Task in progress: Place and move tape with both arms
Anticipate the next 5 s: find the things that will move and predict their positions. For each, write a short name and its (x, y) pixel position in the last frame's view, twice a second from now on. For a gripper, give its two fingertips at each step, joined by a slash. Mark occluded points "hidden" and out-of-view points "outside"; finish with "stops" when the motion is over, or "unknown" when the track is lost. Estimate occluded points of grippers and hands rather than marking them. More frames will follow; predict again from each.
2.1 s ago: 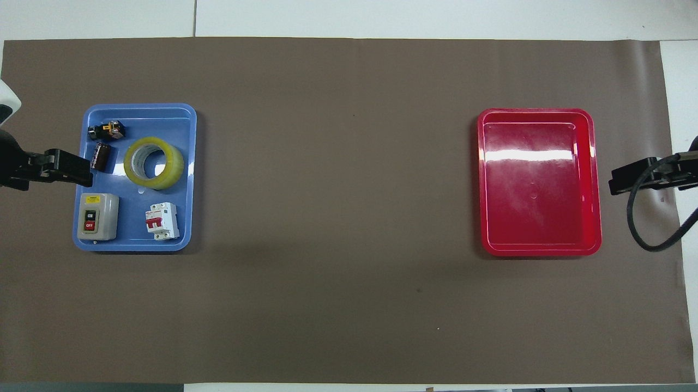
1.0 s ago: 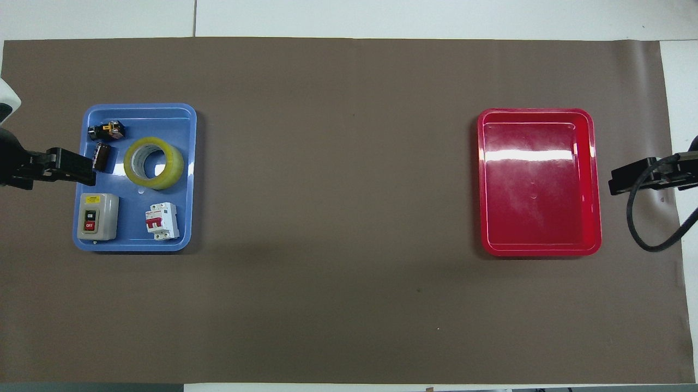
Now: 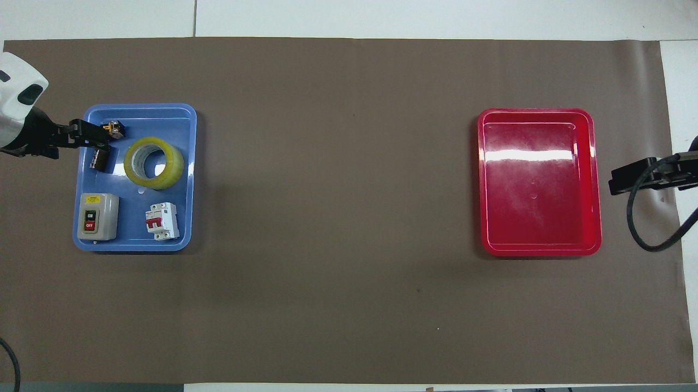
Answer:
yellow tape roll: (154, 163) (154, 163) (151, 163) (161, 152) (291, 135) (344, 166) (346, 172) stops
robot's left gripper: (100, 143)/(52, 151) (134, 158)/(98, 164) (132, 167)/(120, 169) (130, 150)/(120, 152) (272, 138)/(263, 142) (328, 169)/(320, 173) (334, 165)/(311, 176) (222, 124)/(179, 144) (113, 148)/(59, 158) (92, 178)/(34, 182) (101, 184)/(45, 189)
robot's right gripper: (681, 181)/(616, 186) (681, 181)/(617, 186) (681, 181)/(617, 186) (681, 181)/(617, 186) (681, 182)/(617, 186) (680, 182)/(616, 187) (679, 184)/(616, 188) (660, 160)/(599, 163) (498, 164)/(447, 169) (411, 171)/(368, 174) (385, 174)/(348, 176)

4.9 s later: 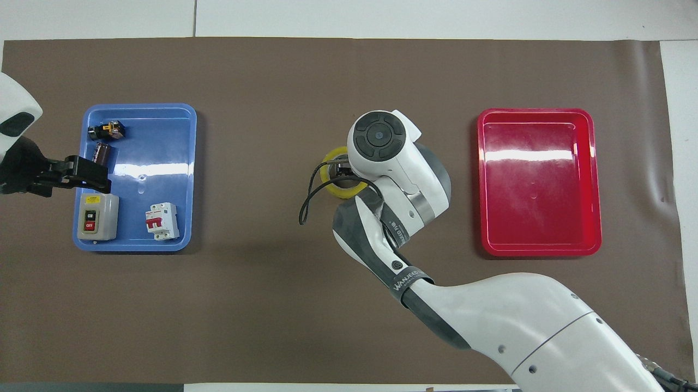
yellow tape roll: (346, 172) (345, 174) (349, 172) (407, 151) (504, 167) (538, 190) (542, 194) stops
robot's right gripper: (390, 170)/(352, 171) (377, 175)/(347, 178) (372, 170)/(363, 171) (419, 150)/(409, 151) (541, 159)/(532, 163) (559, 177)/(552, 182) (562, 178)/(554, 183) (558, 178)/(551, 184) (561, 173)/(547, 186) (566, 163)/(529, 184) (623, 171)/(568, 176)

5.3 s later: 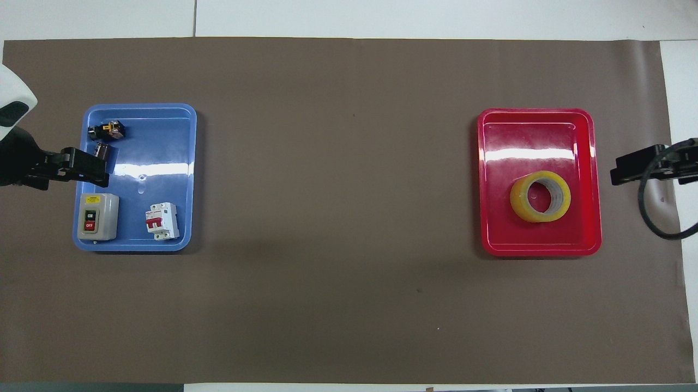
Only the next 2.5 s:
robot's right gripper: (682, 175)/(618, 176) (689, 176)/(625, 176) outside/(634, 173) (697, 163)/(630, 168) stops

